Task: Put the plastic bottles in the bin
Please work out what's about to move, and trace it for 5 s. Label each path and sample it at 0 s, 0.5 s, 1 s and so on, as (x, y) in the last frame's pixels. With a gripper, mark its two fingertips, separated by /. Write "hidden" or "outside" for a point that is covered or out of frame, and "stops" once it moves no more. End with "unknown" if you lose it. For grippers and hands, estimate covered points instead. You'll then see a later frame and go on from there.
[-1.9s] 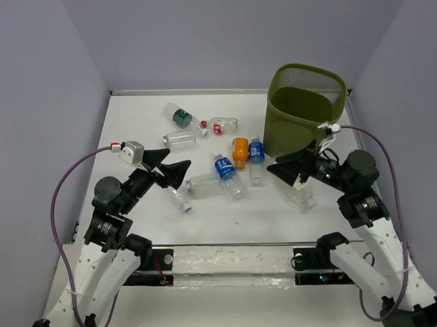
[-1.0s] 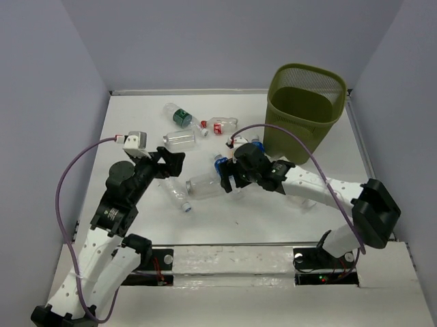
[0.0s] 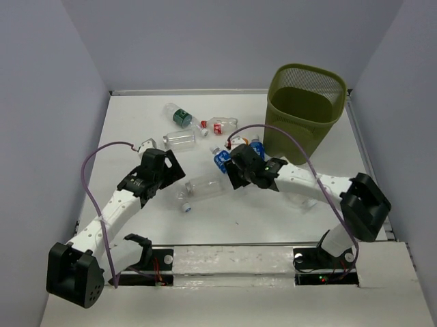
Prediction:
clear bottle with blue label and white lettering: (228, 170) (243, 142) (273, 134) (294, 127) stops
clear unlabelled bottle with white cap: (175, 192) (175, 192) (175, 192) (175, 192) (170, 174) (177, 138) (239, 91) (278, 66) hidden (292, 107) (292, 107)
robot's left gripper: (162, 181)/(182, 171) (160, 187)/(178, 175) (159, 186)/(178, 174) (161, 183)/(174, 174) (153, 170)/(166, 161) (159, 131)/(173, 122) (230, 73)/(248, 68) (271, 52)/(289, 47) (275, 65)/(301, 65) (165, 92)/(186, 79) (163, 127)/(182, 115)
robot's right gripper: (233, 180)/(244, 173) (242, 124)/(256, 118) (312, 76)/(328, 78) (301, 92)/(325, 95) (284, 122)/(303, 122) (277, 144)/(292, 143) (274, 172)/(280, 171) (268, 183)/(273, 181) (262, 187)/(272, 183) (238, 192)/(248, 184) (215, 184)/(227, 168)

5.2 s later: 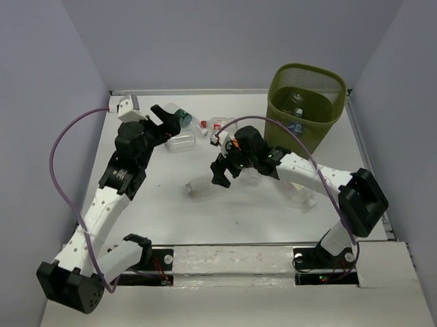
clear jar with silver lid: (204, 185) (204, 185) (209, 169) (254, 79) (300, 108) hidden hidden hidden hidden hidden hidden
robot's left gripper: (157, 125)/(177, 116) (143, 144)/(166, 138) (139, 145)/(163, 140) (143, 146)/(167, 141) (159, 151)/(178, 140) (173, 160)/(186, 143) (174, 153)/(183, 135) (177, 152)/(183, 133) (177, 148)/(182, 129) (174, 148)/(178, 129) (172, 146)/(176, 130)
robot's right gripper: (211, 182)/(220, 164) (199, 193)/(203, 172) (195, 191)/(200, 175) (251, 70)/(274, 60) (295, 74)/(322, 75) (242, 121)/(262, 111) (229, 144)/(243, 132) (224, 156)/(236, 141) (219, 167)/(229, 151) (215, 163)/(226, 148) (215, 160)/(227, 145)

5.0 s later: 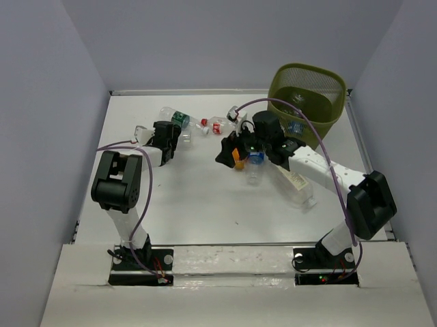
clear jar with silver lid: (175, 139) (173, 147) (206, 94) (274, 67) (312, 106) (314, 120) (309, 125) stops
clear bottle with green label: (183, 121) (183, 121) (183, 121) (183, 121) (183, 121) (183, 121) (183, 122) (181, 122) (172, 134) (166, 144) (166, 154)
robot's left gripper: (171, 147)/(175, 130) (165, 155)/(172, 139) (194, 94)/(208, 81) (261, 63)/(282, 56) (280, 75)/(304, 74) (170, 92)/(189, 78) (163, 119)/(176, 105) (167, 120)/(175, 111) (153, 123)/(161, 114) (153, 136)/(161, 128) (149, 141)/(159, 135)
robot's right gripper: (215, 159)/(227, 144) (227, 145)/(243, 129) (250, 164)/(267, 151) (250, 193)/(262, 181) (250, 195)/(261, 182) (247, 195)/(259, 182) (242, 194)/(253, 182) (237, 191)/(248, 178) (213, 150)/(225, 134) (217, 126)/(226, 109) (216, 133)/(225, 118)

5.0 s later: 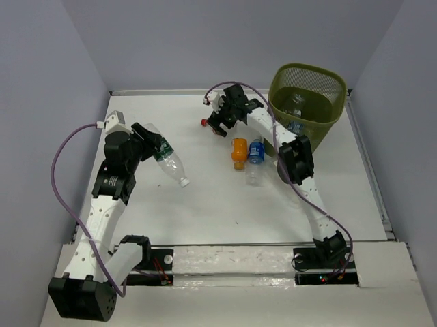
clear bottle with green label: (166, 154) (166, 154) (172, 151) (207, 114) (242, 99) (277, 99) (290, 102) stops
small bottle with red cap and label: (220, 125) (206, 123) (247, 42) (288, 108) (291, 123) stops
clear bottle with blue label: (255, 161) (255, 161) (255, 161) (255, 161) (255, 161) (255, 161) (255, 161) (255, 161) (255, 161) (256, 157) (256, 151)
small orange bottle: (239, 153) (239, 153) (239, 153) (239, 153) (239, 153) (239, 153) (239, 153) (239, 153) (239, 153) (234, 153) (227, 153)
robot's left gripper: (149, 141)/(159, 135) (149, 142)/(160, 135) (157, 137)/(167, 131) (192, 101)/(203, 96) (242, 39)/(255, 34) (275, 52)/(296, 49) (263, 60)/(290, 62) (204, 147)/(226, 146) (199, 165)/(220, 163) (206, 164)/(227, 162) (218, 145)/(237, 141)
robot's right gripper: (216, 133)/(225, 118) (205, 129)/(211, 120) (243, 54)/(258, 45) (298, 88)/(323, 88) (313, 101)/(336, 103) (308, 138)/(325, 136) (293, 143)/(308, 141) (260, 168)/(272, 169) (247, 174)/(265, 179) (247, 164)/(261, 169) (252, 163)/(262, 165)

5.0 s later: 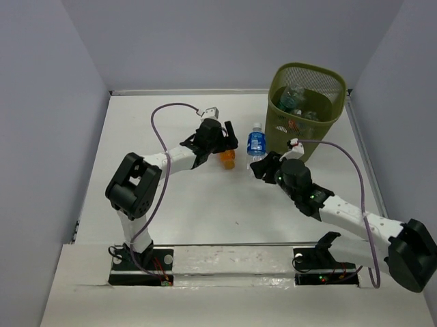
clear bottle with blue label: (256, 151) (257, 127) (279, 88) (316, 88) (312, 105) stops
small orange bottle: (227, 153) (225, 155) (225, 155) (229, 139) (256, 88) (299, 84) (300, 104) (301, 116) stops
large clear bottle with cream label: (292, 181) (293, 181) (294, 180) (294, 180) (294, 180) (294, 180) (294, 180) (290, 180) (276, 181) (266, 182) (266, 179)
robot's left gripper: (218, 145)/(237, 141) (213, 150)/(233, 147) (220, 155)/(234, 153) (221, 141)/(235, 139) (253, 66)/(270, 66) (300, 77)/(316, 80) (291, 66)/(316, 71) (188, 95)/(212, 100) (160, 145)/(185, 148) (164, 149)/(189, 153) (162, 149)/(187, 152)
robot's right gripper: (252, 163)/(262, 165) (250, 147)/(260, 145) (287, 91)/(301, 91) (308, 98)/(332, 104) (325, 106)/(349, 112) (317, 129)/(339, 131) (296, 150)/(316, 150) (288, 165)/(309, 168) (284, 172)/(305, 176) (262, 188)/(283, 186) (260, 182)/(282, 178)

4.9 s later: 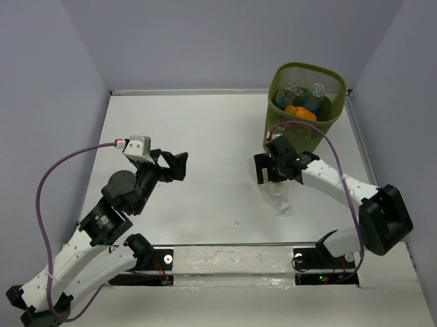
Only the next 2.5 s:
large clear bottle with cream label: (270, 183) (249, 163) (315, 60) (313, 74) (310, 88) (308, 101)
robot's left gripper: (162, 149)/(187, 152) (161, 149)/(186, 152) (160, 150)/(186, 153) (159, 150)/(184, 153) (154, 150)/(179, 152) (150, 149)/(175, 153)
robot's right gripper: (260, 179)/(282, 175) (244, 166)/(260, 160) (298, 62)/(323, 61) (300, 84)/(328, 76) (298, 82)/(325, 70) (273, 178)/(279, 160)

